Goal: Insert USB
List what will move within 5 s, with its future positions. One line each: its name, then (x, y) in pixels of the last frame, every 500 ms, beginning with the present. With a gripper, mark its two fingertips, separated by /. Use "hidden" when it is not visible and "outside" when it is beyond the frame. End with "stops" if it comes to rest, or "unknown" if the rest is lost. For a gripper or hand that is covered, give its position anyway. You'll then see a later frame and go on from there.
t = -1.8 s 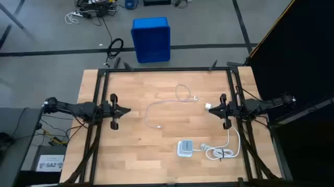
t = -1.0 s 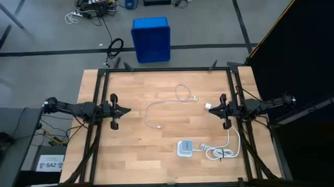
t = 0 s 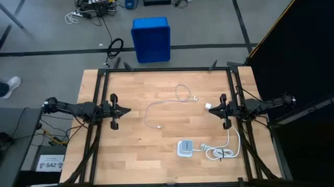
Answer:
robot's right gripper: (209, 111)/(209, 111) (209, 111)/(209, 111) (209, 111)/(209, 111) (209, 111)/(209, 111) (209, 108)/(209, 108) (211, 109)/(211, 109) (211, 96)/(211, 95) (203, 108)/(203, 107) (199, 102)/(199, 102) (181, 104)/(181, 103) (165, 125)/(164, 120)

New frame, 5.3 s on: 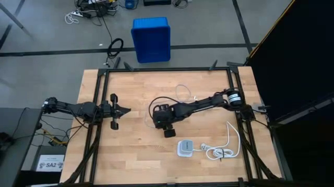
light purple USB cable: (172, 102) (172, 102) (172, 102) (171, 102) (170, 102) (166, 103) (164, 103) (162, 103) stops
robot's left gripper: (130, 110)/(130, 111) (130, 110)/(130, 110) (130, 110)/(130, 110) (130, 110)/(130, 110) (130, 110)/(130, 110) (128, 107)/(128, 107) (124, 99)/(124, 99) (138, 103)/(138, 103) (151, 102)/(152, 108) (152, 102)/(153, 107) (153, 104)/(153, 105)
robot's right gripper: (163, 125)/(162, 121) (161, 129)/(161, 126) (161, 128)/(160, 125) (161, 126)/(161, 126) (152, 125)/(152, 125) (144, 124)/(144, 124) (151, 102)/(151, 102) (152, 98)/(152, 98) (152, 105)/(152, 105) stops

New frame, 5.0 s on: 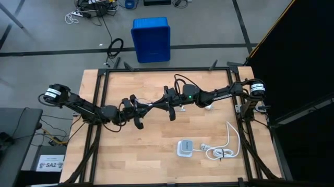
robot's left gripper: (153, 104)/(153, 105) (152, 104)/(153, 105) (151, 103)/(151, 105) (150, 105)/(151, 107) (150, 103)/(151, 107) (150, 106)/(150, 106) (158, 108)/(158, 108) (158, 109)/(158, 109) (157, 106)/(157, 110) (153, 105)/(155, 110) (155, 104)/(157, 109)
robot's right gripper: (152, 106)/(152, 106) (152, 106)/(152, 106) (152, 107)/(152, 107) (152, 107)/(152, 107) (152, 107)/(152, 107) (154, 107)/(154, 107) (155, 114)/(154, 109) (155, 113)/(155, 113) stops

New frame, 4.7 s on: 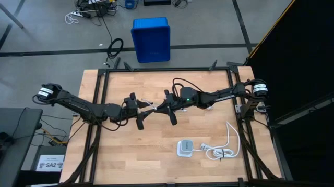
robot's left gripper: (153, 104)/(154, 109) (156, 104)/(157, 108) (156, 104)/(157, 107) (157, 107)/(157, 107) (154, 105)/(154, 105) (158, 110)/(158, 110) stops
robot's right gripper: (154, 111)/(154, 111) (154, 111)/(154, 111) (154, 111)/(154, 111) (154, 111)/(154, 111) (160, 115)/(159, 110) stops

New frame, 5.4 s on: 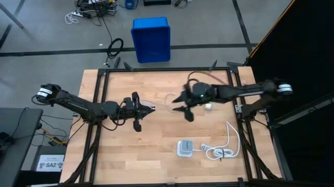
light purple USB cable: (164, 105) (164, 106) (163, 106) (163, 106) (163, 106) (165, 107) (167, 108) (172, 108) (181, 108) stops
white USB charger cube: (208, 106) (208, 106) hidden hidden (197, 107) (191, 112) (183, 118) (178, 122) stops
robot's left gripper: (154, 109)/(154, 109) (151, 112)/(151, 112) (149, 113)/(149, 113) (149, 113)/(149, 113) (149, 114)/(149, 114) (149, 114)/(149, 114) (151, 117)/(151, 117) (169, 125)/(169, 125) (175, 123)/(175, 123) stops
robot's right gripper: (173, 110)/(173, 104) (201, 105)/(203, 101) (205, 108)/(208, 103) (207, 111)/(210, 105) (202, 111)/(202, 108) (189, 109)/(188, 107) (184, 118)/(181, 117) (180, 128)/(176, 126) stops

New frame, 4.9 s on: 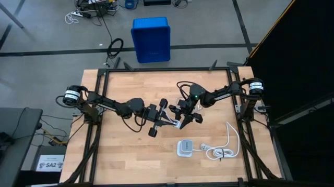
light purple USB cable: (181, 108) (181, 108) (181, 108) (181, 108) (181, 108) (181, 108) (181, 107) (177, 107) (178, 106) (178, 104) (175, 101)
white USB charger cube: (177, 124) (177, 125) (177, 125) (177, 124) (177, 124) (177, 125) (177, 123) (181, 116) (185, 116) (189, 116) (195, 119)
robot's left gripper: (176, 123)/(176, 123) (175, 125)/(175, 125) (175, 124)/(175, 124) (175, 123)/(175, 123) (175, 123)/(175, 123) (176, 122)/(176, 122) (174, 122)/(174, 122) (167, 118)/(167, 118) (167, 118)/(167, 118) (168, 112)/(168, 112) (160, 90)/(160, 90)
robot's right gripper: (178, 128)/(175, 126) (179, 128)/(175, 127) (178, 128)/(174, 126) (178, 128)/(174, 126) (179, 128)/(175, 126) (178, 128)/(175, 126) (178, 125)/(174, 124) (182, 119)/(181, 119) (192, 121)/(193, 121) (193, 120)/(193, 119) (198, 122)/(198, 121)

